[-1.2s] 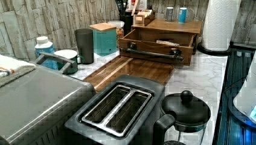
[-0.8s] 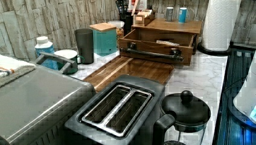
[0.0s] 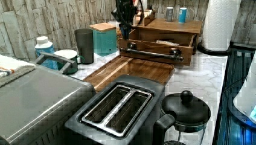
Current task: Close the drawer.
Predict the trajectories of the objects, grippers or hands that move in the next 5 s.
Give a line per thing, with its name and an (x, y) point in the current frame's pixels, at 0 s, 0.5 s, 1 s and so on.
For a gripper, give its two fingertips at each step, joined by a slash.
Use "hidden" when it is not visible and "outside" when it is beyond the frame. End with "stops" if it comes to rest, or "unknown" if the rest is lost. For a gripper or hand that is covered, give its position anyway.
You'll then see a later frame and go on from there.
wooden drawer with metal handle: (159, 46) (159, 46) (159, 46) (159, 45) (160, 44) (163, 40) (165, 37) stops
black robot gripper: (125, 40)/(127, 38) (128, 58)/(130, 56) (139, 68)/(140, 67) (147, 69)/(148, 67) (152, 63)/(153, 61) (151, 56)/(152, 55) (150, 49)/(151, 48) (151, 45)/(152, 44) stops

